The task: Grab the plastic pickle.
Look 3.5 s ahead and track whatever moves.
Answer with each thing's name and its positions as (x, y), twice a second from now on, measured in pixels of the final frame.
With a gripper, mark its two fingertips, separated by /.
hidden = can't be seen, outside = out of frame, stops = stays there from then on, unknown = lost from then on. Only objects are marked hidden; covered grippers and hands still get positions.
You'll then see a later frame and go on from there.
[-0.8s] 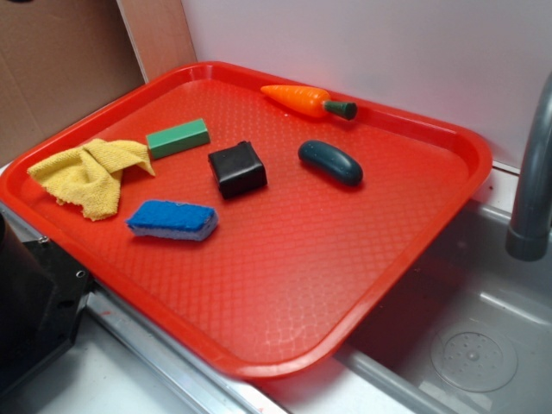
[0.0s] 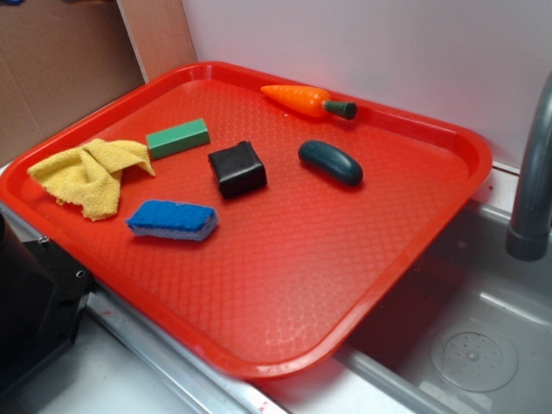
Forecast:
dark green plastic pickle: (331, 162) (331, 162) (331, 162) (331, 162) (331, 162) (328, 142) (300, 101) (248, 45)
robot's right gripper: (17, 3)/(89, 1) (118, 24)/outside (225, 85)/(295, 47) (286, 146)/(347, 115) (311, 176)/(366, 147) (327, 176)/(363, 157) (289, 122)/(336, 115) (216, 46)/(266, 47)

